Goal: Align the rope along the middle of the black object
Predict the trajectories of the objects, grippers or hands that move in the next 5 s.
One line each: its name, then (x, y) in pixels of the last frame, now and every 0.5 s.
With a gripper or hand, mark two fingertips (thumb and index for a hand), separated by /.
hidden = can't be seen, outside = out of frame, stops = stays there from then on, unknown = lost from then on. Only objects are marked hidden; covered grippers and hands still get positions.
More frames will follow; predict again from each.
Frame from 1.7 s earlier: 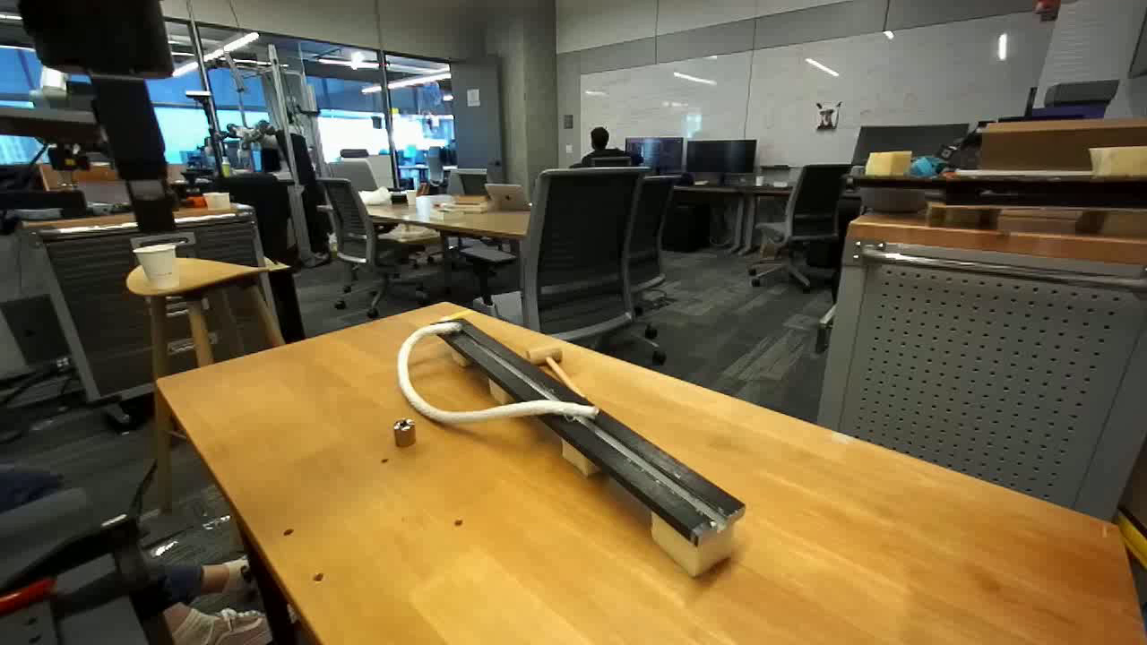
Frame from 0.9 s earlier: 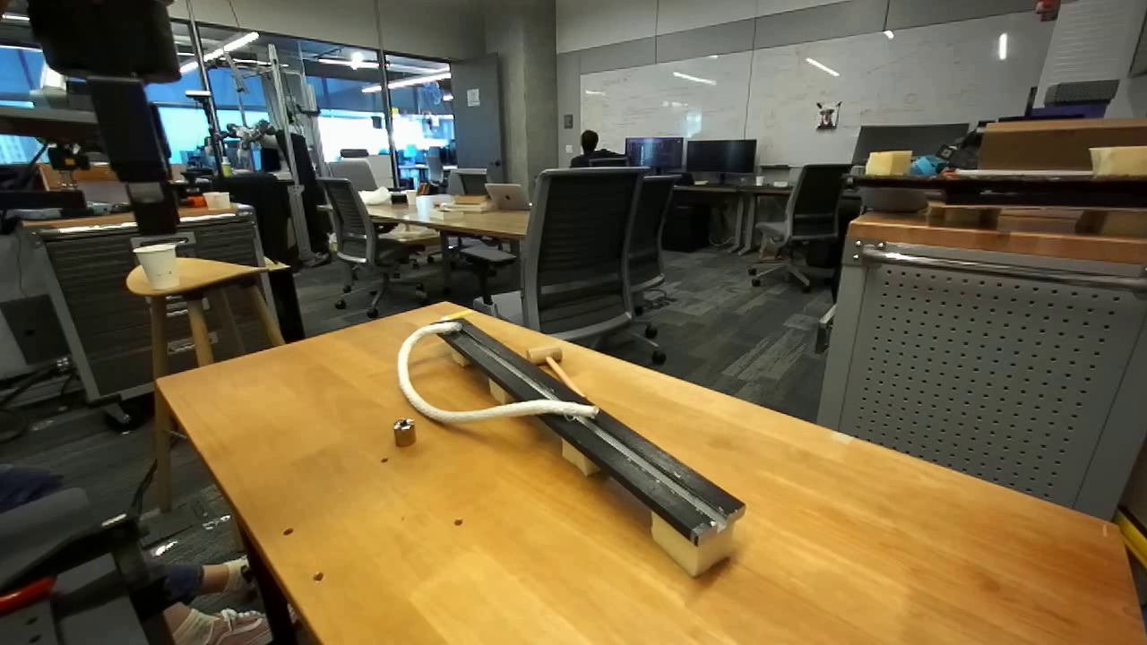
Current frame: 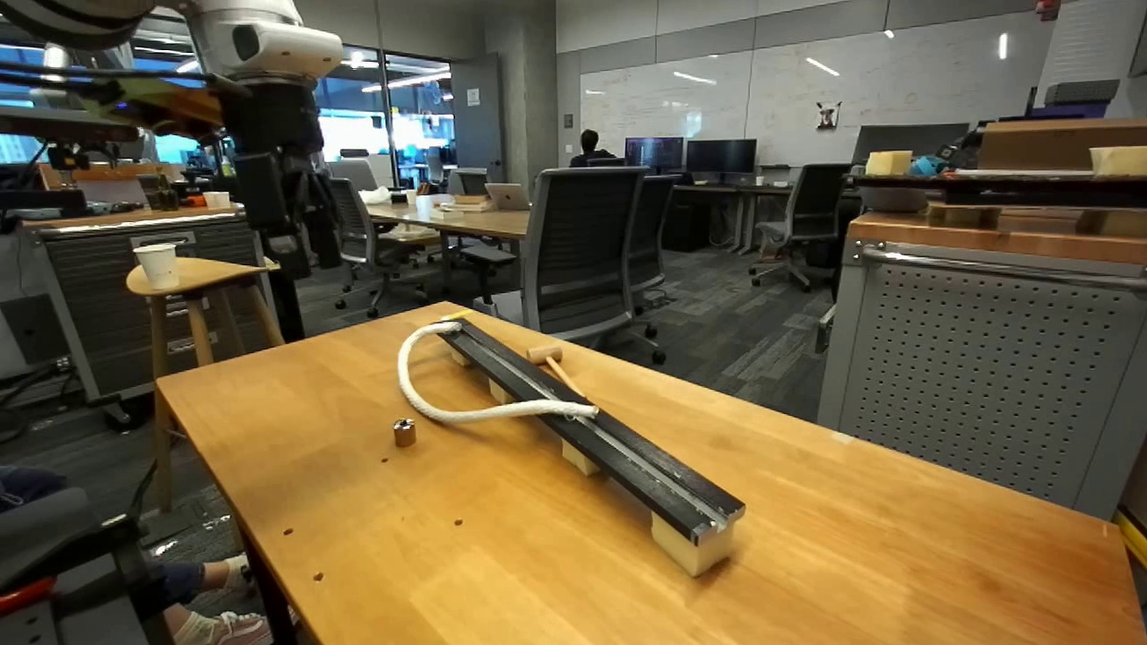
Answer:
white rope: (462, 396) (462, 396) (462, 396) (462, 396) (462, 396) (462, 396) (467, 399) (475, 403) (498, 413) (524, 415) (535, 409)
grey mug: hidden (32, 387) (61, 421) (92, 457) (108, 473) (101, 482) (83, 493) (62, 508) hidden hidden hidden
human hand: outside (65, 396)/(74, 405) (85, 432)/(99, 435) (107, 471)/(125, 467) (116, 488)/(138, 481) (107, 498)/(130, 492) outside outside outside outside outside
gripper: (301, 277)/(331, 268) (396, 282)/(413, 270) (472, 310)/(482, 289) (525, 356)/(532, 332) (565, 388)/(571, 362) (577, 405)/(582, 380) (577, 415)/(580, 406) (589, 418)/(590, 414) (622, 452)/(625, 448) (632, 482)/(637, 478) (650, 477)/(656, 473)

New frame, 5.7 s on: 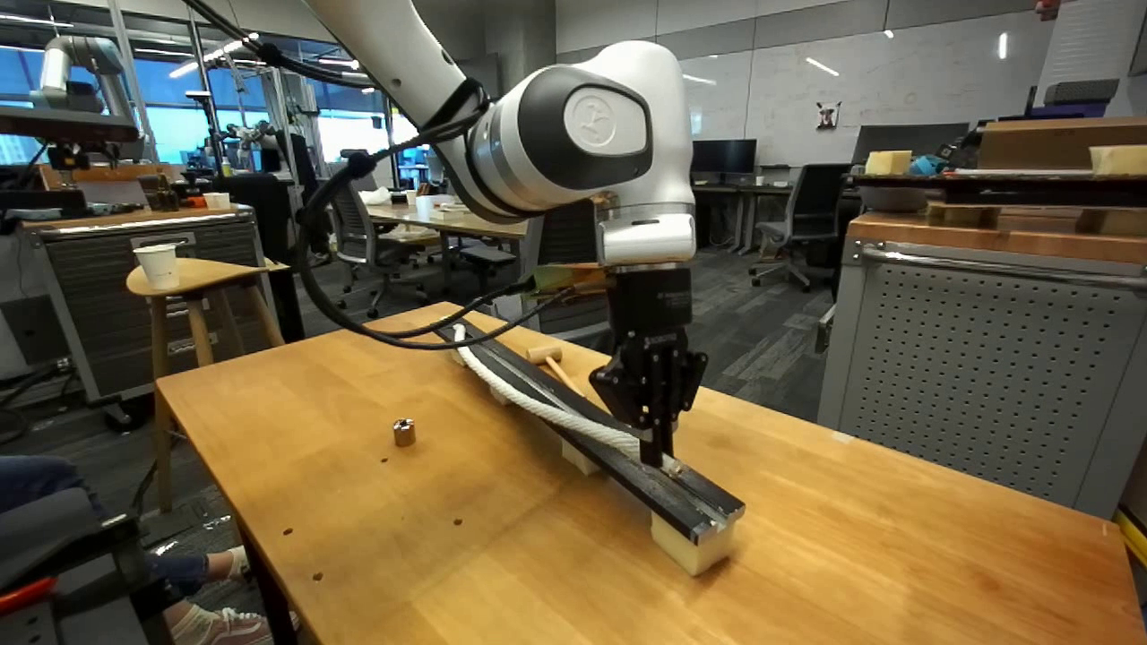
gripper: (656, 466)/(663, 463) (669, 465)/(677, 462) (665, 479)/(673, 476) (674, 483)/(682, 480) (681, 491)/(688, 488) (678, 498)/(686, 495) (680, 496)/(688, 494) (687, 493)/(695, 490) (692, 493)/(700, 490) (690, 498)/(701, 494) (677, 500)/(725, 483)

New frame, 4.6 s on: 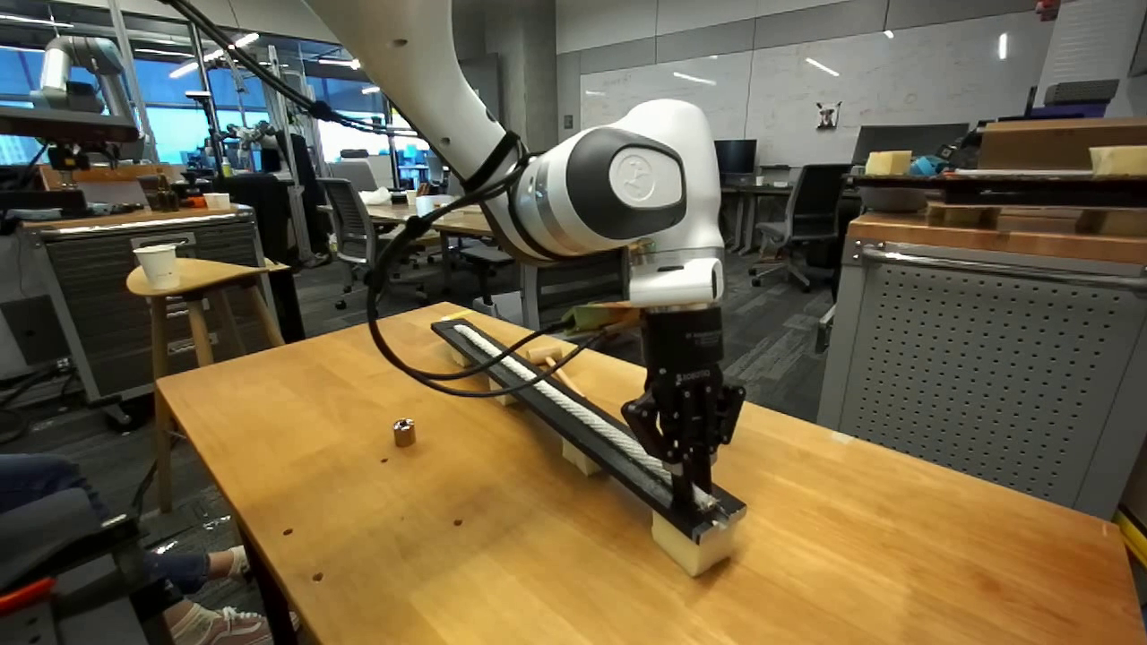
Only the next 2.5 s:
gripper: (688, 499)/(703, 494) (676, 495)/(730, 475) (661, 429)/(717, 401) (601, 366)/(639, 342) (540, 296)/(560, 281) (501, 260)/(514, 249)

